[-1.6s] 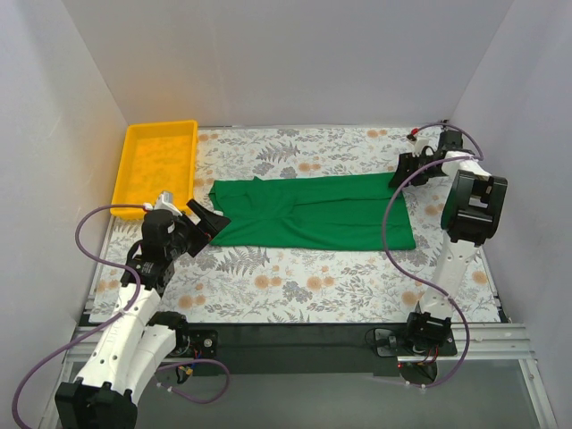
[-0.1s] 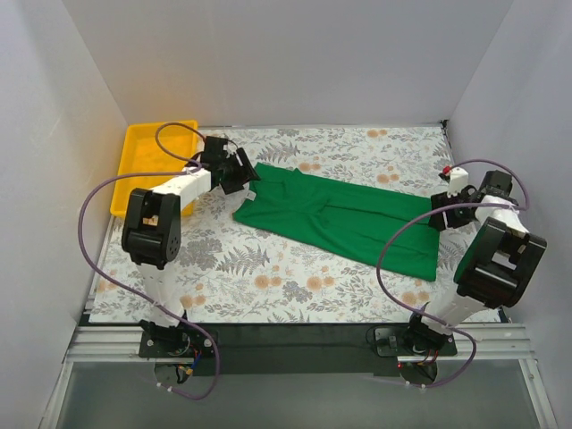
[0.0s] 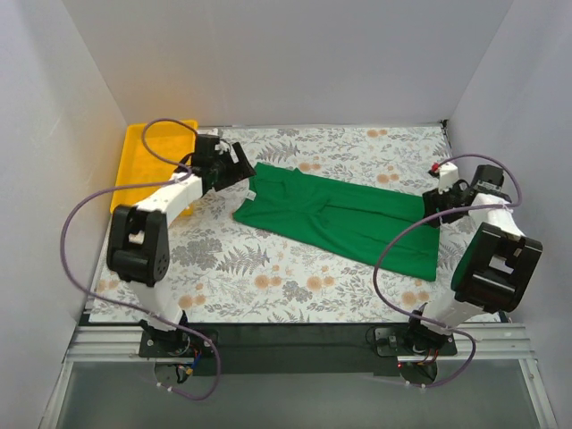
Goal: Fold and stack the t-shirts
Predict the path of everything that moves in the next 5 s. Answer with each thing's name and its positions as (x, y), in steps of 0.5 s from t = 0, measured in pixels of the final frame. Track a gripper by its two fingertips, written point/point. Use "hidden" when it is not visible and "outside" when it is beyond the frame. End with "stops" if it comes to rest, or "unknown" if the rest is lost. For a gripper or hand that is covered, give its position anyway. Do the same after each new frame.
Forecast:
green t-shirt: (341, 219) (341, 219) (341, 219) (346, 217) (359, 211) (362, 209) (359, 210) (343, 213) (324, 215) (324, 215) (330, 218)
robot's left gripper: (233, 182)/(254, 172) (206, 203)/(232, 199) (211, 224)/(234, 219) (215, 225)/(237, 221) (240, 242)/(254, 227) (288, 218)/(302, 200) (298, 203)/(300, 201) (256, 214)/(261, 208) (220, 179)/(239, 170) (218, 223)/(236, 213) (230, 225)/(244, 213)
robot's right gripper: (423, 219)/(440, 211) (308, 183)/(315, 169) (302, 180)/(312, 172) (308, 178)/(308, 178) (351, 165)/(367, 161) (372, 191)/(393, 178) (381, 208)/(402, 198) (378, 208)/(397, 196) (358, 201)/(371, 187) (360, 202)/(372, 193) (375, 202)/(377, 201)

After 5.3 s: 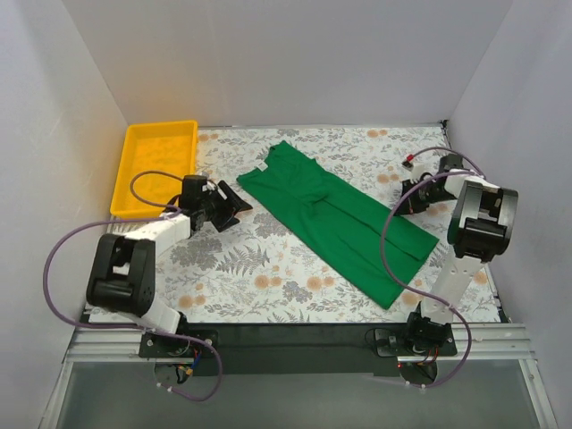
green t-shirt: (341, 222) (351, 226) (332, 214) (329, 212) (329, 212) (326, 214) (310, 228) (298, 228) stops
robot's left gripper: (239, 220)/(251, 207) (271, 189)/(276, 184) (261, 169)/(265, 165) (211, 169)/(233, 157) (198, 208)/(221, 198) (206, 219)/(225, 209) (213, 226)/(230, 217) (230, 232)/(246, 229) (256, 308)/(278, 318) (266, 307)/(281, 327) (274, 291)/(285, 312)
robot's right gripper: (395, 214)/(395, 214) (401, 217)/(417, 210) (389, 217)/(404, 209) (327, 255)/(331, 230) (315, 260)/(318, 245) (311, 262)/(312, 258) (268, 271)/(268, 269) (326, 258)/(324, 227) (352, 294)/(343, 264) (352, 295)/(343, 265) (350, 310)/(337, 286)

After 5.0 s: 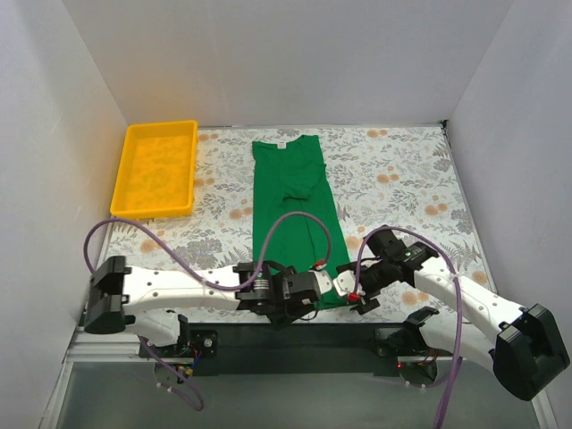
green t-shirt: (298, 228) (298, 228) (298, 228) (298, 228) (298, 228) (298, 228) (298, 229) (296, 219) (295, 204) (295, 196) (294, 193)
robot's left gripper: (273, 294)/(284, 314) (272, 260)/(283, 299) (265, 307)/(254, 339) (271, 295)/(268, 319) (273, 298)/(270, 318) (272, 300)/(271, 305) (273, 304)/(272, 306) (275, 299)/(275, 301) (278, 232)/(278, 235) (273, 205)/(274, 207) (270, 197)/(271, 199)
robot's right gripper: (350, 309)/(337, 284) (348, 309)/(336, 287) (348, 305)/(337, 282) (347, 303)/(338, 280) (348, 303)/(338, 279) (348, 304)/(338, 281) (345, 306)/(337, 292) (341, 290)/(341, 290) (327, 216)/(327, 216) (322, 194)/(322, 194) (319, 187)/(319, 187)

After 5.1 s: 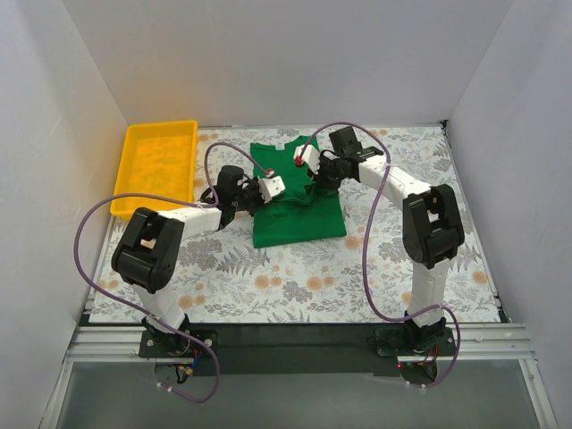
robot's left gripper: (270, 196)/(271, 198) (267, 197)/(268, 199) (259, 178)/(269, 192) (255, 193)/(263, 215) (258, 236)/(261, 258) (257, 229)/(263, 261) (257, 229)/(263, 261) (257, 235)/(263, 264) (261, 230)/(266, 252) (263, 232)/(266, 241) (271, 247)/(271, 249)
robot's right gripper: (318, 185)/(318, 185) (317, 183)/(317, 183) (315, 180)/(320, 169) (338, 210)/(339, 190) (340, 239)/(335, 218) (339, 238)/(335, 216) (338, 240)/(334, 218) (335, 240)/(330, 219) (334, 239)/(329, 218) (330, 235)/(328, 222) (334, 240)/(334, 240)

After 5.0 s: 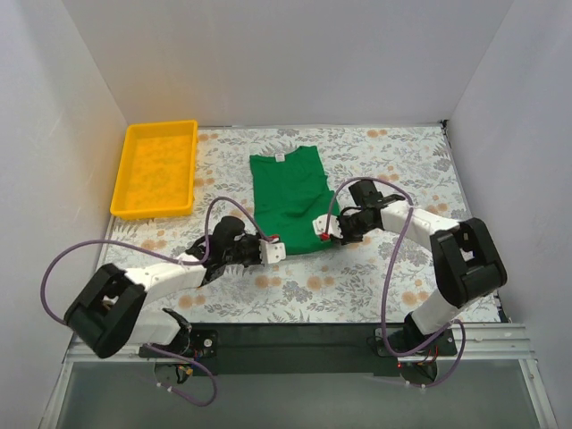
green t-shirt: (294, 203) (291, 226) (289, 233) (290, 221) (288, 213) (286, 208) (282, 203) (282, 203) (282, 203) (284, 201) (291, 200)
robot's left gripper: (271, 247)/(271, 249) (275, 296)/(275, 299) (273, 285)/(272, 288) (260, 227)/(261, 229) (246, 205)/(248, 207) (245, 199)/(246, 201) (221, 160)/(247, 170) (236, 158)/(257, 161) (265, 206)/(277, 203) (257, 197)/(266, 192) (247, 188)/(255, 182)
robot's right gripper: (334, 240)/(334, 240) (350, 275)/(350, 275) (332, 237)/(332, 237) (313, 195)/(313, 195) (297, 173)/(297, 173) (296, 169)/(296, 169) (295, 160)/(304, 148) (314, 179)/(324, 170) (317, 204)/(326, 198) (326, 205)/(326, 205) (331, 208)/(331, 208)

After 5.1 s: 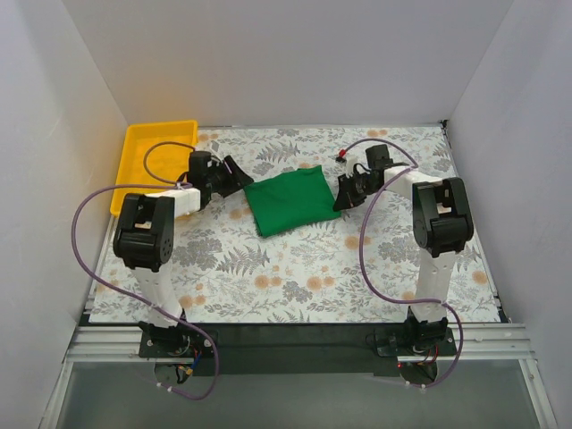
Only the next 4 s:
green t-shirt: (292, 200) (295, 202) (310, 199) (392, 185) stops
robot's left gripper: (242, 185)/(252, 179) (200, 155)/(221, 157) (208, 199)/(228, 203) (215, 210)/(233, 215) (213, 210)/(235, 213) (186, 210)/(211, 199) (186, 217)/(212, 210) stops
robot's right gripper: (334, 208)/(335, 208) (331, 194)/(342, 190) (328, 198)/(328, 198) (417, 192)/(429, 190) (433, 181)/(459, 170) (425, 213)/(460, 204) (430, 209)/(465, 212) (435, 211)/(468, 219) (436, 210)/(469, 217)

